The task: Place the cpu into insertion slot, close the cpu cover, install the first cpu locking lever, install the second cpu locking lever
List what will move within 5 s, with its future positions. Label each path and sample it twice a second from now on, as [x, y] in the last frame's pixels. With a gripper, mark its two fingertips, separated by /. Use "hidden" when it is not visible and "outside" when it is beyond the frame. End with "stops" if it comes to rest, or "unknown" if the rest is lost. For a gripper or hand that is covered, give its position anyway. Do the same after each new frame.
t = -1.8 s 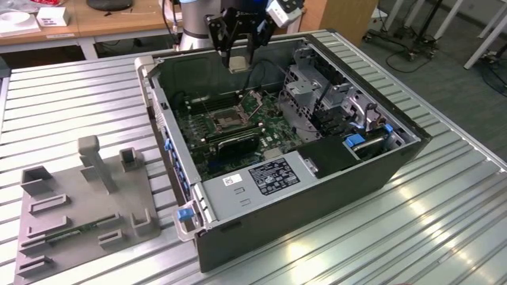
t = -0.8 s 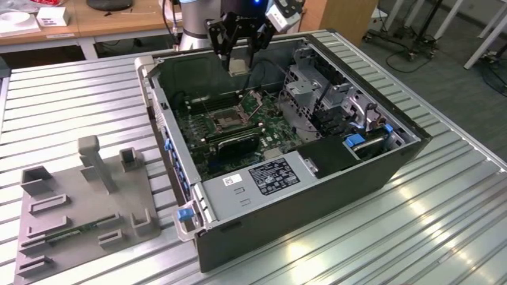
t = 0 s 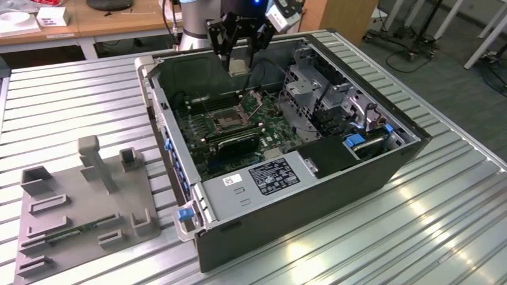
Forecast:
silver cpu chip: [238, 67] [238, 69] [238, 71] [237, 72] [237, 73] [237, 74] [236, 75] stops
gripper: [247, 70]/[228, 73] [247, 71]/[228, 74] [246, 73]/[227, 77] [246, 75]/[227, 79] [246, 76]/[227, 80] [246, 76]/[227, 80] stops

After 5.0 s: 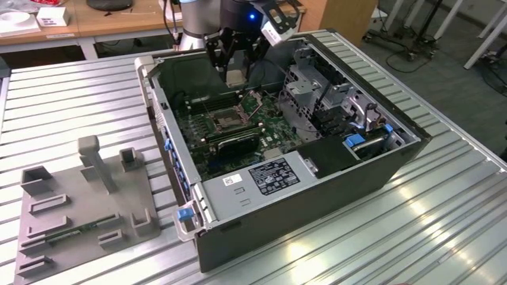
silver cpu chip: [235, 78] [235, 80] [234, 81] [234, 81] [234, 81] [233, 82] [232, 84] [232, 86] [231, 87] stops
gripper: [244, 79]/[225, 83] [243, 82]/[225, 85] [243, 82]/[225, 86] [243, 82]/[225, 86] [243, 83]/[224, 87] [241, 84]/[223, 88] [240, 86]/[222, 90] [240, 88]/[221, 92] stops

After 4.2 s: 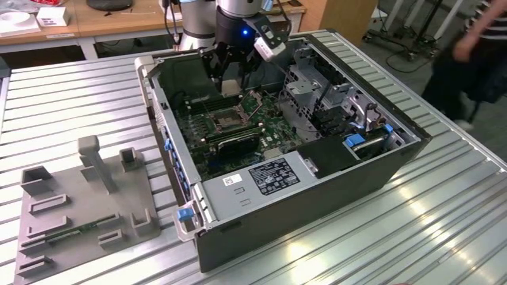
silver cpu chip: [231, 88] [230, 89] [230, 91] [230, 92] [230, 93] [230, 94] [229, 95] stops
gripper: [239, 89]/[221, 93] [239, 90]/[221, 94] [238, 92]/[220, 95] [238, 92]/[220, 96] [238, 94]/[220, 97] [238, 94]/[220, 98] [238, 94]/[220, 98] [238, 95]/[220, 99] stops

